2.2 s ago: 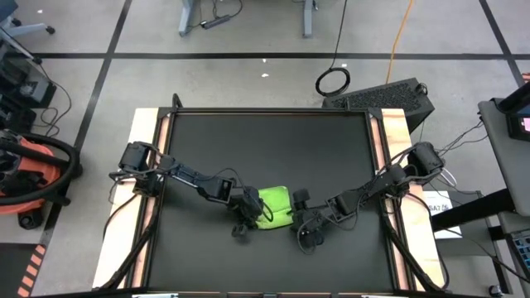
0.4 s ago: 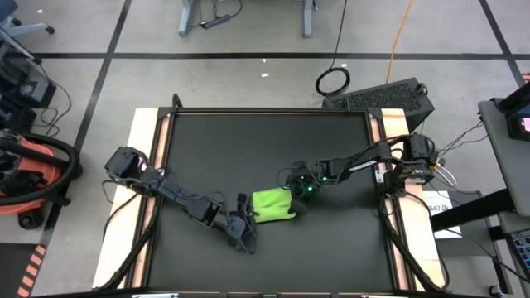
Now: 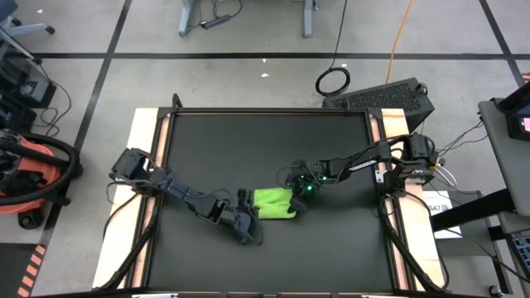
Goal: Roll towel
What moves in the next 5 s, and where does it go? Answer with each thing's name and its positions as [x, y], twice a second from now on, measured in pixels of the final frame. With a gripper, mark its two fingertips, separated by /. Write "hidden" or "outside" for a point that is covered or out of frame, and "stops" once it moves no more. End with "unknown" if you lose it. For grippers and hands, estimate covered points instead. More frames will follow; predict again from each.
right gripper: [291, 212]/[288, 210] [289, 213]/[287, 211] [292, 209]/[290, 197] [298, 217]/[291, 204] [296, 215]/[290, 204] [294, 212]/[289, 204] [291, 210]/[288, 204] [292, 208]/[289, 203] [292, 205]/[289, 202] [292, 205]/[289, 200] [291, 206]/[288, 197]

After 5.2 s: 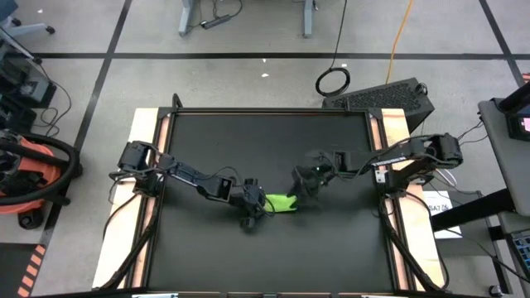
left gripper: [259, 212]/[262, 204] [259, 212]/[262, 205] [259, 212]/[262, 205] [259, 213]/[262, 205] [246, 202]/[247, 194] [233, 191]/[232, 182] [219, 180]/[217, 171] stops
right gripper: [291, 207]/[287, 195] [294, 210]/[290, 198] [295, 212]/[291, 200] [295, 211]/[291, 200] [307, 199]/[306, 189] [319, 186]/[320, 178] [331, 174]/[334, 167] [332, 170]/[335, 163] stops

